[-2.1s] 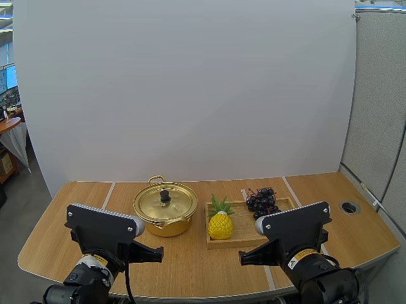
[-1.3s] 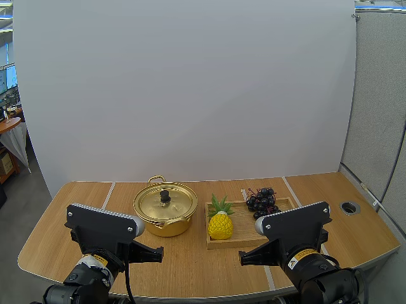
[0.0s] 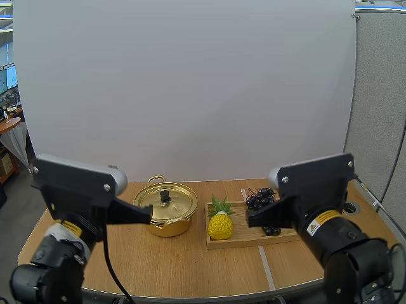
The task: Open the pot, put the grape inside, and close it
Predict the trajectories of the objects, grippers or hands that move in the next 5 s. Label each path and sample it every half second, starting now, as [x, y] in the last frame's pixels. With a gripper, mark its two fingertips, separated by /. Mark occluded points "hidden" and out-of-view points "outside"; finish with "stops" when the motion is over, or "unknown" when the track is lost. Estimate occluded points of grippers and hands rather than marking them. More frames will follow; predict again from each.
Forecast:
robot's left gripper: [114, 171]/[114, 171] [86, 103]/[87, 103] [91, 90]/[92, 90] [123, 115]/[123, 115] [134, 136]/[135, 136] [121, 141]/[153, 144] [130, 144]/[158, 158] [145, 172]/[165, 188] [153, 174]/[171, 189] [156, 189]/[172, 202] [156, 189]/[173, 203]
robot's right gripper: [281, 186]/[281, 186] [299, 146]/[299, 146] [301, 124]/[301, 124] [279, 148]/[279, 148] [269, 168]/[269, 168] [254, 172]/[282, 170] [252, 172]/[285, 170] [252, 172]/[285, 170] [252, 172]/[285, 170] [251, 172]/[285, 170] [248, 171]/[281, 170]

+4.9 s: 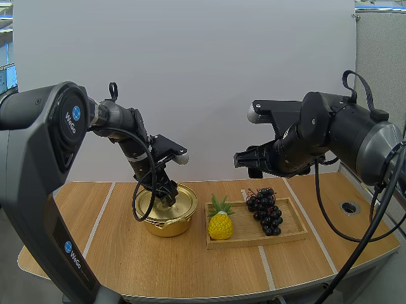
gold pot lid with black knob: [165, 202] [166, 201] [161, 163] [150, 69] [134, 1] hidden hidden hidden hidden hidden hidden
robot's left gripper: [156, 189]/[173, 203] [161, 194]/[168, 199] [157, 149]/[164, 155] [138, 42]/[149, 48] outside outside stops
robot's right gripper: [249, 171]/[282, 170] [246, 171]/[279, 171] [245, 171]/[279, 171] [245, 171]/[279, 171] [246, 171]/[279, 171] [252, 178]/[285, 177] [259, 182]/[289, 181] [254, 198]/[281, 195] [253, 208]/[279, 205] [253, 217]/[277, 214] [256, 217]/[275, 214]

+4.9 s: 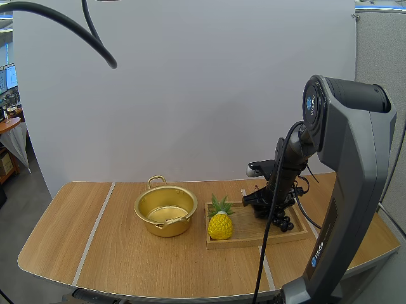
bunch of dark grapes: [271, 208] [272, 208] [269, 173] [246, 138] [201, 143] [174, 163] [166, 178] [168, 195] [167, 201] stops
robot's right gripper: [254, 218]/[277, 214] [256, 215]/[274, 213] [265, 169]/[273, 167] [239, 114]/[246, 114] [183, 136]/[190, 136] [161, 158]/[167, 157] [160, 169]/[166, 168] [162, 191]/[167, 189] [160, 206]/[165, 204] [162, 212]/[167, 210] [162, 212]/[168, 210]

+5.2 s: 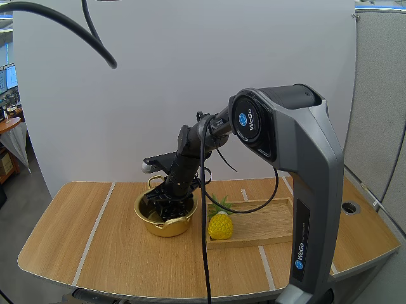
gold pot lid with black knob: hidden hidden hidden hidden hidden hidden hidden hidden [115, 0] [122, 24] [132, 60]
robot's left gripper: outside outside outside outside outside outside outside outside outside outside [123, 67]/[134, 74]
robot's right gripper: [155, 216]/[175, 209] [150, 200]/[173, 192] [147, 161]/[174, 153] [174, 153]/[207, 142] [206, 187]/[240, 168] [219, 216]/[252, 197] [241, 220]/[241, 220] [243, 223]/[243, 223] stops

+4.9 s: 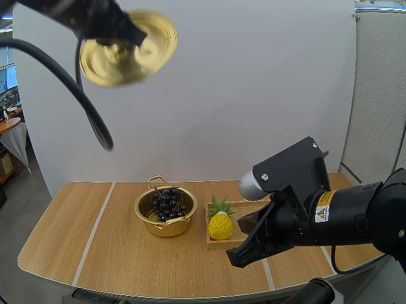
gold pot lid with black knob: [129, 48] [143, 109] [157, 170] [162, 190] [166, 195] [166, 197] [167, 198] [168, 198] [167, 199] [166, 202] [166, 202]
robot's left gripper: [118, 46]/[130, 53] [131, 112]/[141, 118] [150, 160]/[158, 166] [158, 182]/[165, 187] [161, 189]/[168, 194] [162, 192]/[169, 197] [165, 192]/[171, 197] [164, 192]/[170, 197] [163, 192]/[169, 197] [162, 195]/[168, 200] [162, 195]/[168, 200]

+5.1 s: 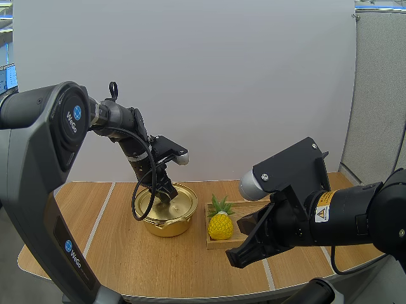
robot's left gripper: [162, 195]/[168, 200] [158, 198]/[171, 210] [156, 178]/[172, 193] [139, 102]/[161, 125] [108, 57]/[142, 89] [100, 62]/[109, 69] [93, 116]/[93, 116] [92, 136]/[92, 136] [100, 153]/[100, 153] [110, 181]/[110, 181] [117, 203]/[117, 203]
robot's right gripper: [243, 225]/[243, 225] [243, 225]/[243, 225] [243, 225]/[243, 225] [243, 225]/[243, 225] [243, 225]/[243, 225] [240, 226]/[240, 226] [251, 204]/[251, 204] [276, 143]/[276, 143] [280, 145]/[280, 145] [271, 197]/[271, 197] [269, 226]/[269, 226]

